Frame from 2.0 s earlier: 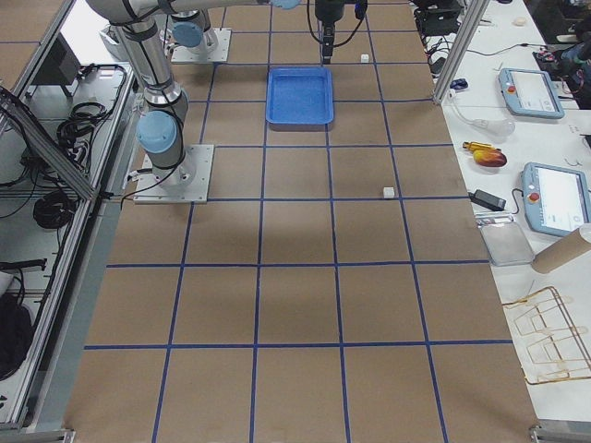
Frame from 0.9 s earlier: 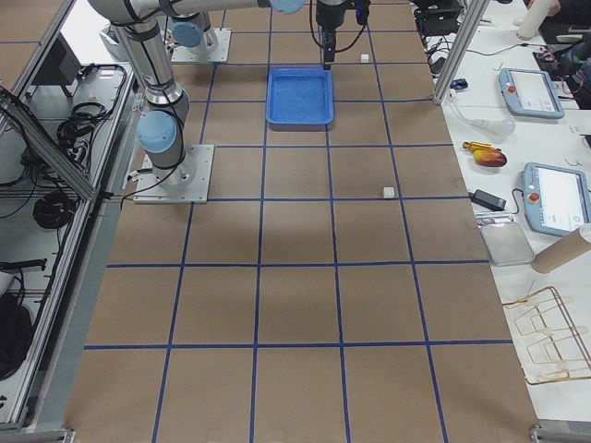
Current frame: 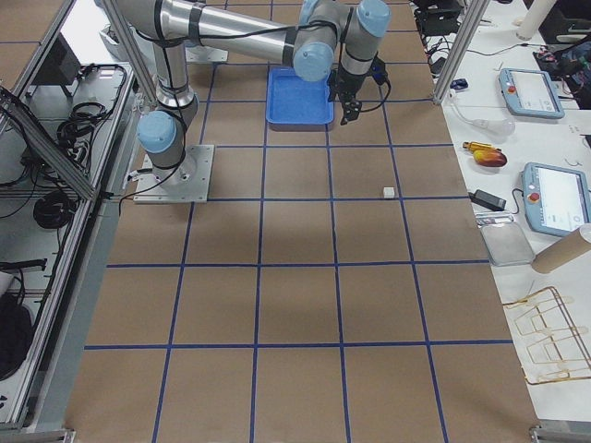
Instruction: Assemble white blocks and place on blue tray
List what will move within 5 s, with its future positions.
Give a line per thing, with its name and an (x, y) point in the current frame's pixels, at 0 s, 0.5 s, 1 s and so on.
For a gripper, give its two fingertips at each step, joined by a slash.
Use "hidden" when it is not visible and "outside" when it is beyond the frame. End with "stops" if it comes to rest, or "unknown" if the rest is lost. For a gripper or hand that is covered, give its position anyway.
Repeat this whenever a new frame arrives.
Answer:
white block: hidden hidden hidden (365, 58) (365, 58) (365, 58) (362, 57) (351, 58) (341, 58) (328, 67) (316, 76)
robot's left gripper: outside/(334, 6) (353, 30)/(353, 42) (364, 44)/(365, 56) (365, 48)/(367, 60) (365, 50)/(366, 62) (366, 51)/(367, 62) (366, 58)/(367, 62) (364, 56)/(364, 60) (344, 59)/(344, 63) (321, 65)/(322, 71) (311, 76)/(312, 82)
robot's right gripper: (331, 103)/(343, 125) (348, 137)/(366, 156) (365, 168)/(386, 185) (389, 190)/(414, 203) (389, 194)/(414, 201) (382, 191)/(407, 192) (381, 189)/(405, 190) (381, 189)/(406, 191) (380, 191)/(404, 194) (381, 191)/(402, 194) (384, 193)/(395, 194)

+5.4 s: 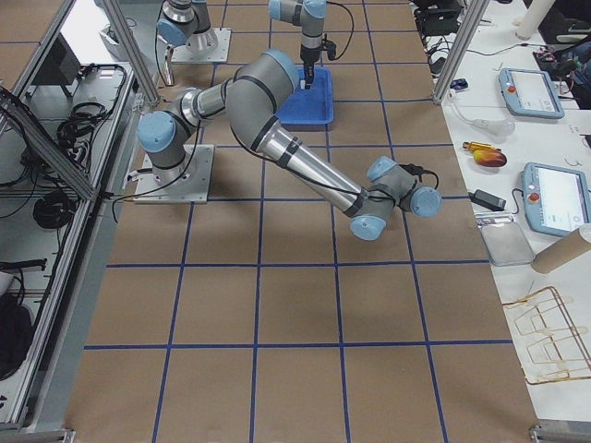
robot's left gripper: (307, 84)/(307, 89) (302, 88)/(303, 93) (301, 87)/(303, 95) (306, 79)/(308, 89) (305, 72)/(306, 81) (304, 77)/(305, 79) (304, 81)/(304, 81) stops
robot's right gripper: (385, 191)/(395, 191) (374, 170)/(383, 170) (349, 137)/(358, 137) (329, 111)/(337, 110) (313, 102)/(321, 102) (301, 101)/(310, 100) (295, 101)/(303, 101) stops

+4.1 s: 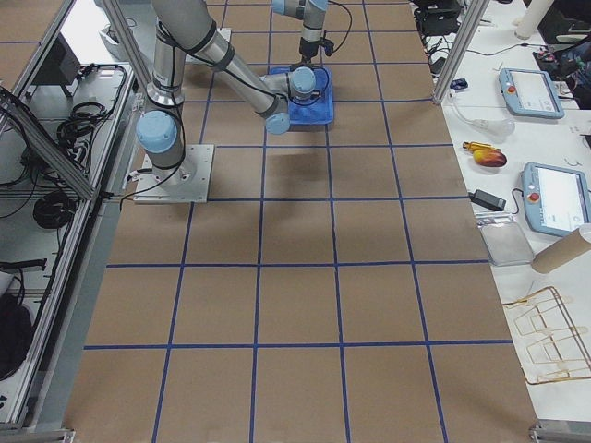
robot's right gripper: (298, 98)/(306, 98) (298, 99)/(306, 98) (297, 98)/(305, 98) (296, 96)/(304, 96) (296, 96)/(304, 96) (296, 97)/(304, 97) (291, 97)/(308, 98) (292, 96)/(313, 98) (291, 87)/(313, 90) (293, 70)/(316, 77) (296, 51)/(320, 63)

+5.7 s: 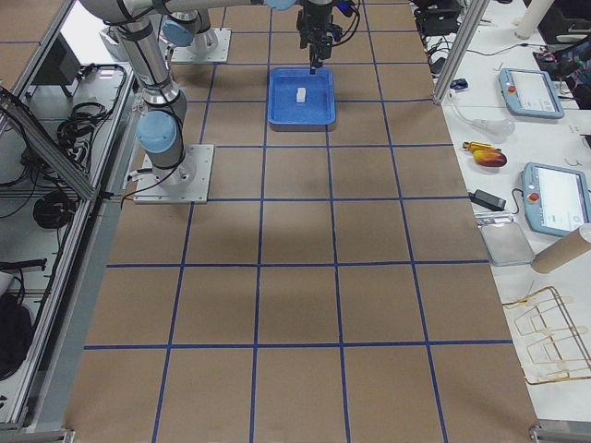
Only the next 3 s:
robot's left gripper: (312, 75)/(312, 75) (325, 33)/(325, 33) outside outside outside outside outside
robot's right gripper: (304, 49)/(318, 67) (324, 50)/(330, 67) (337, 52)/(339, 70) (331, 54)/(333, 72) (314, 53)/(314, 73) stops

